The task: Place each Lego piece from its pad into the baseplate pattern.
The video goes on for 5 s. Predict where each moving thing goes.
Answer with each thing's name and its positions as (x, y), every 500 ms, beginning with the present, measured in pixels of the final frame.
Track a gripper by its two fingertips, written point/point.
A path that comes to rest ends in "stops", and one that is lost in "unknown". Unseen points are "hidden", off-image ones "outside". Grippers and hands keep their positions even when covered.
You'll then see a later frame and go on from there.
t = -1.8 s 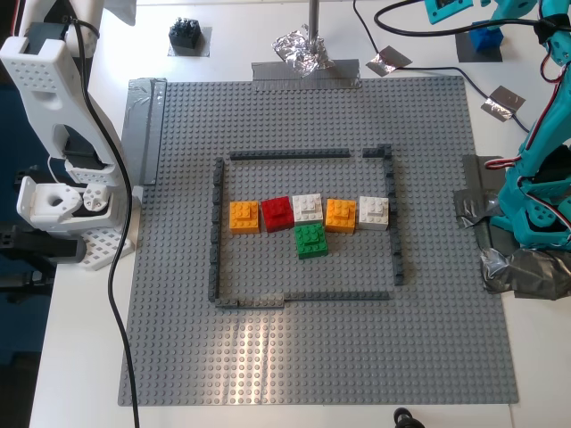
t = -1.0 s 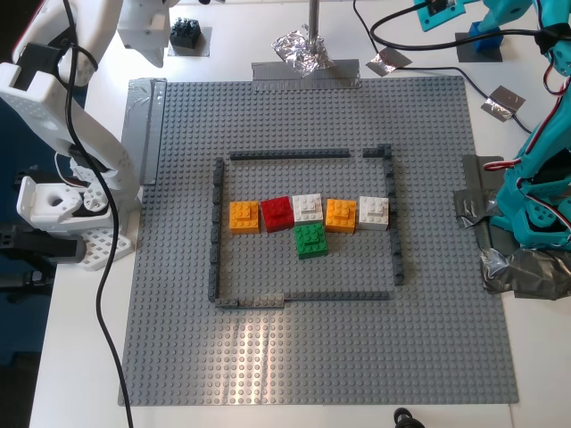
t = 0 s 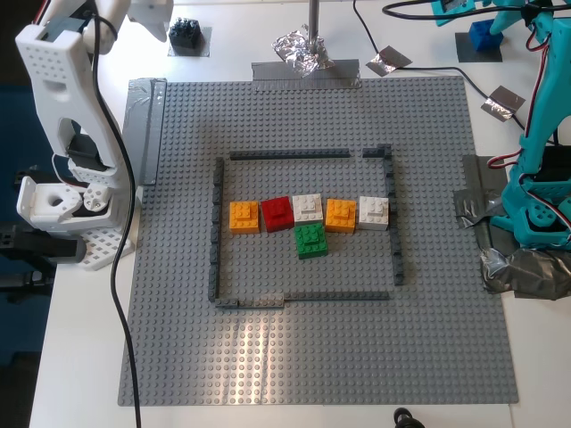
black Lego piece: (185, 34) (185, 34) (185, 34) (185, 33) (185, 32) (183, 36) (182, 41) (187, 63) (205, 101) (248, 137) (281, 163)
blue Lego piece: (485, 36) (485, 36) (485, 36) (485, 36) (485, 37) (483, 39) (473, 35) (456, 32) (436, 41) hidden hidden
left gripper: (164, 42)/(169, 21) (172, 38)/(177, 19) (180, 35)/(185, 17) (183, 34)/(186, 18) (184, 33)/(186, 20) (181, 37)/(184, 24) (179, 41)/(183, 29) (182, 64)/(188, 52) (197, 103)/(205, 92) (241, 135)/(251, 126) (275, 157)/(287, 151)
right gripper: (492, 33)/(484, 6) (490, 36)/(484, 12) (488, 39)/(483, 17) (488, 39)/(483, 21) (487, 38)/(484, 24) (485, 39)/(482, 25) (475, 35)/(471, 23) (460, 33)/(455, 21) (442, 44)/(436, 33) (426, 59)/(418, 49) (416, 75)/(407, 65)

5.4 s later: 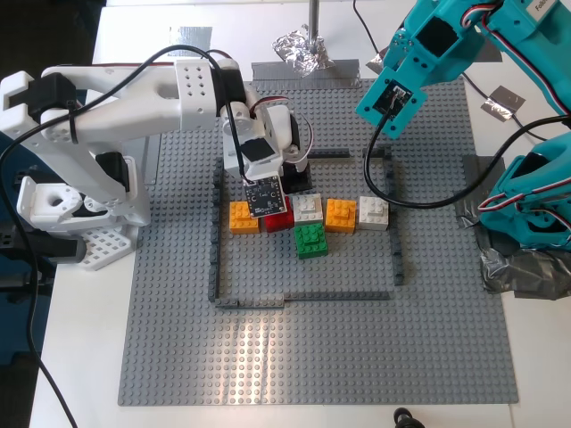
blue Lego piece: hidden hidden (371, 179) (358, 212) (346, 243) (336, 257) (329, 263) (323, 266) (317, 266) (312, 266) (311, 266)
left gripper: (289, 173)/(302, 169) (291, 175)/(304, 172) (293, 178)/(306, 175) (296, 180)/(309, 176) (296, 182)/(310, 178) (292, 184)/(318, 175) (283, 166)/(306, 153) (255, 142)/(274, 130) (200, 119)/(220, 111) (155, 99)/(175, 95) (151, 92)/(167, 88)
right gripper: (411, 87)/(401, 78) (393, 129)/(386, 118) (376, 170)/(371, 159) (356, 210)/(352, 198) (342, 241)/(338, 229) (331, 255)/(328, 242) (325, 261)/(322, 249) (319, 265)/(316, 253) (313, 265)/(310, 253) (308, 266)/(302, 255) (312, 265)/(288, 259)

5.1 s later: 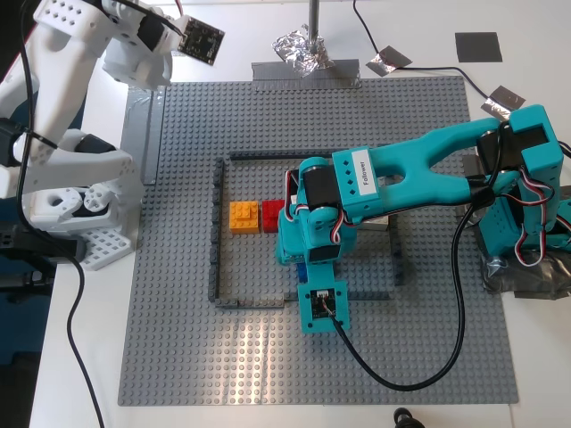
left gripper: (150, 91)/(166, 86) (159, 66)/(164, 55) (159, 53)/(162, 42) (158, 47)/(161, 36) (161, 49)/(163, 38) (169, 54)/(173, 39) (170, 55)/(173, 40) (170, 56)/(174, 40) (169, 59)/(174, 39) (167, 57)/(172, 39) (162, 50)/(165, 38)
right gripper: (312, 265)/(285, 259) (308, 221)/(291, 217) (345, 156)/(330, 146) (389, 96)/(374, 78) (418, 72)/(406, 53) (441, 45)/(434, 29) (469, 29)/(466, 15) (485, 25)/(483, 11) stops

